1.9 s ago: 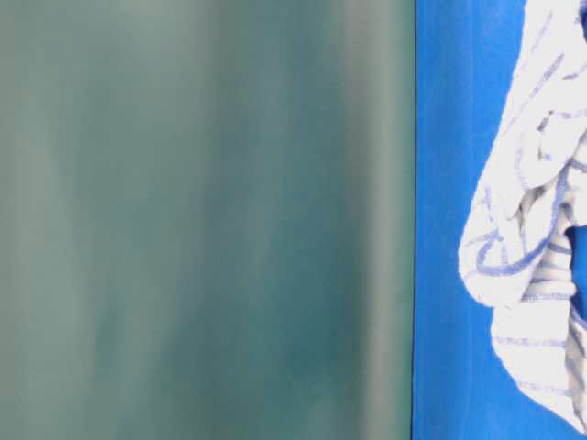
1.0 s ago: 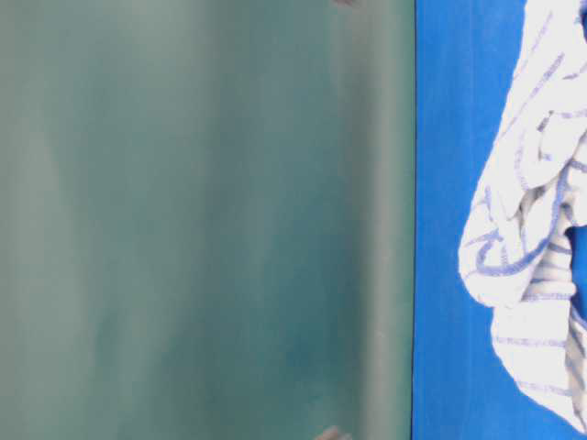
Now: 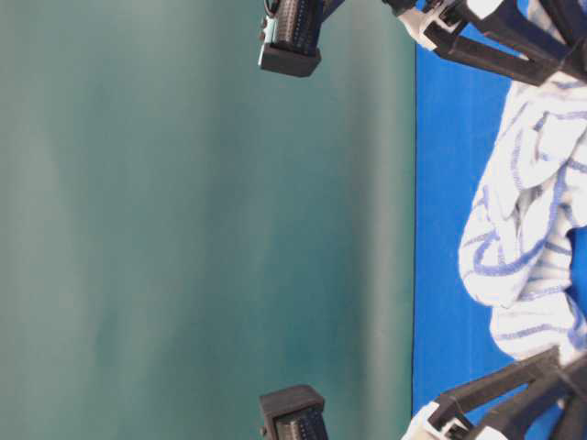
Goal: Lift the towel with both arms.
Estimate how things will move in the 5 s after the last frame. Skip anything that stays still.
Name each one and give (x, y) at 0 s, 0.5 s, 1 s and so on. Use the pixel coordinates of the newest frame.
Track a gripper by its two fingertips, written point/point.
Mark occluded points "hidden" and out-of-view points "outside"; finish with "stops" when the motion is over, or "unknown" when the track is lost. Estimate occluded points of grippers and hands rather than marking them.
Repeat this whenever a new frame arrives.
white towel with blue stripes: (534, 211) (482, 218) (385, 230) (167, 252) (196, 258) (482, 287) (543, 293) (543, 293) (544, 293) (544, 293) (508, 291)
right gripper: (543, 81)/(585, 78) (407, 96)/(430, 93) (246, 115)/(253, 112) (36, 143)/(43, 140) (3, 157)/(9, 153) (7, 152)/(14, 146) (151, 142)/(162, 136) (367, 142)/(392, 136) (463, 159)/(486, 152) (523, 178)/(540, 173) (571, 194)/(583, 189)
left gripper: (557, 353)/(585, 359) (413, 374)/(430, 380) (299, 390)/(305, 396) outside outside outside (242, 422)/(260, 430) outside outside outside outside

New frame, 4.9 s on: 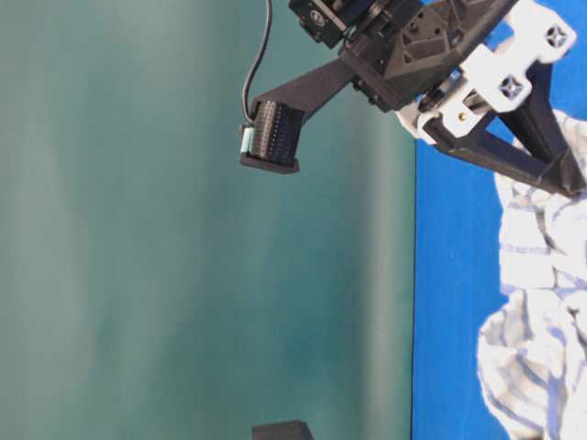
white towel with blue stripes: (545, 293) (361, 279) (177, 265) (61, 257) (46, 257) (530, 284) (534, 284) (536, 284) (536, 284) (536, 282) (511, 286)
right gripper: (571, 194)/(583, 189) outside outside outside outside outside outside (277, 154)/(296, 147) (466, 176)/(498, 176) (546, 174)/(585, 183) (505, 175)/(535, 181)
left gripper: outside outside outside outside outside outside outside (314, 406)/(334, 421) (472, 398)/(519, 421) (528, 390)/(585, 401) (484, 386)/(525, 393)

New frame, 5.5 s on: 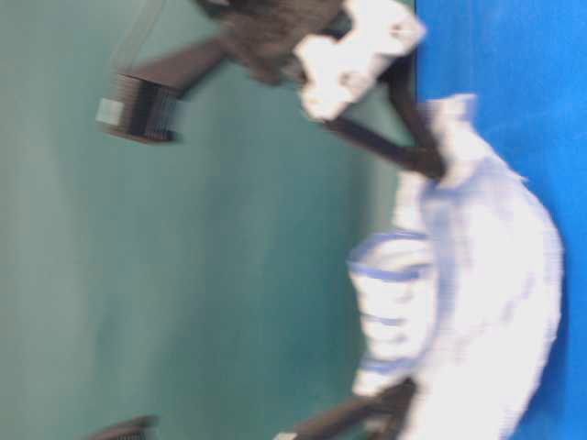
white towel with blue stripes: (468, 293) (252, 252) (116, 239) (60, 231) (327, 234) (521, 238) (521, 238) (521, 238) (521, 238) (517, 240) (432, 273)
right gripper: (435, 176)/(443, 172) (150, 148)/(157, 145) outside outside outside outside (258, 148)/(275, 140) (483, 173)/(517, 166) (534, 175)/(569, 171) (543, 179)/(559, 174) (369, 182)/(377, 178)
left gripper: (408, 382)/(415, 387) (141, 383)/(148, 388) outside outside outside outside (271, 368)/(288, 378) (463, 358)/(509, 368) (494, 362)/(571, 362) (530, 365)/(558, 370) (395, 365)/(403, 372)

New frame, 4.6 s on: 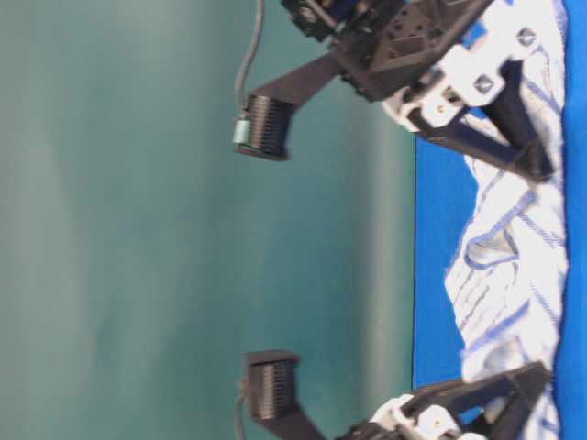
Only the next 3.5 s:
white towel with blue stripes: (515, 240) (404, 284) (166, 266) (135, 253) (105, 241) (370, 312) (520, 329) (526, 325)
right gripper: (541, 180)/(551, 175) (309, 183)/(316, 179) (59, 171)/(67, 167) outside outside outside (1, 140)/(8, 134) (132, 162)/(145, 154)
left gripper: (539, 366)/(548, 373) (345, 365)/(352, 371) (49, 384)/(57, 390) outside outside outside (34, 374)/(48, 380) (174, 393)/(188, 402)

